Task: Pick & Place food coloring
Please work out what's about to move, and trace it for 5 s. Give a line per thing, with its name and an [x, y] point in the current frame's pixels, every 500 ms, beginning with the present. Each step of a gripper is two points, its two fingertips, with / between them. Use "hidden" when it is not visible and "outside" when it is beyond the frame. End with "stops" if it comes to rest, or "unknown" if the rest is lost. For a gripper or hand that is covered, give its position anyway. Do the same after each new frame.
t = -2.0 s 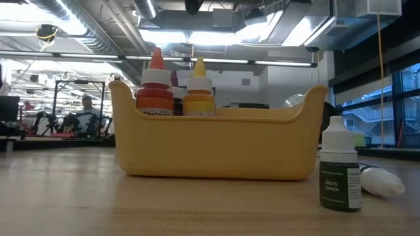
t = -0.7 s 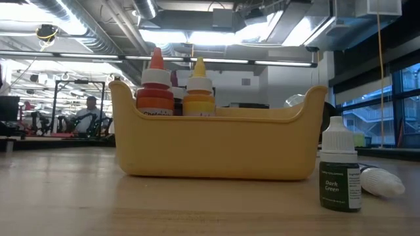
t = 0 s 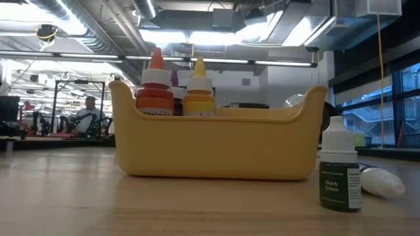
robot's right gripper: outside outside outside outside outside outside outside outside outside/[319, 24] outside/[372, 119] [391, 166]/[334, 153]

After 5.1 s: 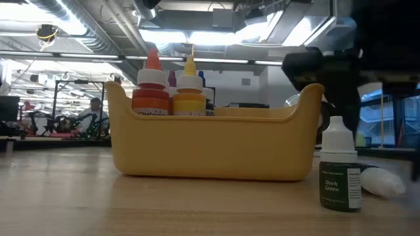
small dark bottle with white cap: [377, 180] [393, 172] [396, 113] hidden hidden hidden hidden hidden hidden [231, 3] [250, 60]
robot's left gripper: outside outside outside outside outside outside outside outside outside outside [252, 53]/[251, 49]
robot's right gripper: [407, 178]/[344, 163] [398, 194]/[363, 185] [416, 128]/[398, 129] outside outside outside outside outside outside outside [298, 0]/[299, 14]

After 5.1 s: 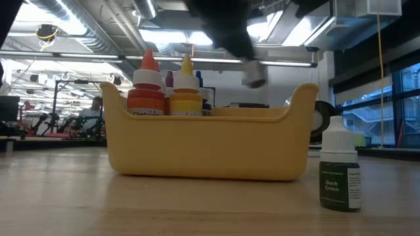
robot's left gripper: [249, 61]/[248, 58] [247, 119]/[247, 119] [246, 123]/[245, 123] [249, 139]/[248, 140] [249, 139]/[247, 140] [249, 139]/[248, 140] stops
robot's right gripper: [298, 3]/[299, 17] [299, 16]/[300, 26] [299, 16]/[300, 26] [299, 16]/[300, 26] [304, 15]/[303, 27] [304, 15]/[303, 27] [304, 15]/[303, 27] [304, 15]/[303, 27] [302, 14]/[301, 25] stops

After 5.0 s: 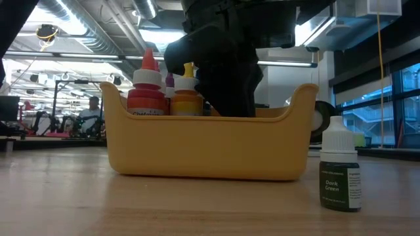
robot's left gripper: [252, 138]/[249, 140] [252, 138]/[249, 140] [252, 137]/[250, 139] [249, 137]/[246, 140] [246, 100]/[242, 102] [260, 38]/[255, 22] outside [365, 1]/outside [342, 92]/[369, 81] [340, 143]/[366, 153] [339, 143]/[369, 150]
robot's right gripper: [303, 12]/[300, 24] [316, 1]/[310, 20] [316, 0]/[311, 20] outside/[311, 20] outside/[310, 20] outside/[316, 19] outside outside outside outside outside

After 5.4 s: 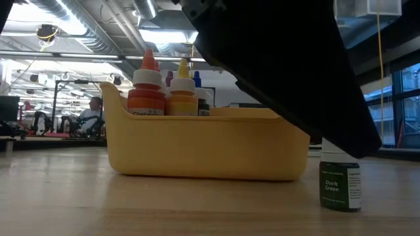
dark green food coloring bottle: [340, 167] [340, 167] [340, 163] [326, 125] [270, 32] [252, 77] [245, 101] hidden hidden hidden hidden
robot's left gripper: [339, 142]/[367, 150] [339, 141]/[361, 148] [343, 141]/[353, 145] [346, 89]/[352, 87] [276, 14]/[279, 10] [253, 63]/[256, 60] [258, 92]/[260, 90] [255, 122]/[257, 122] [249, 129]/[250, 130] [247, 130]/[249, 131] [247, 131]/[247, 134]

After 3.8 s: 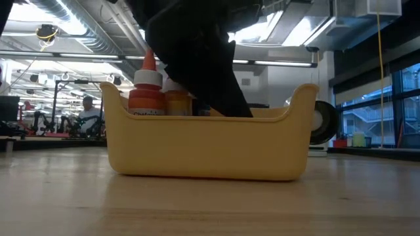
robot's left gripper: [248, 129]/[250, 129] [248, 129]/[250, 130] [246, 131]/[247, 134] [259, 85]/[262, 83] outside [136, 7]/outside [104, 13]/[95, 0] [100, 30]/[93, 19] [101, 40]/[95, 32] stops
robot's right gripper: outside outside outside outside outside outside outside/[309, 21] [351, 8]/[330, 37] [359, 25]/[339, 50] [363, 37]/[343, 55] [363, 40]/[343, 53]

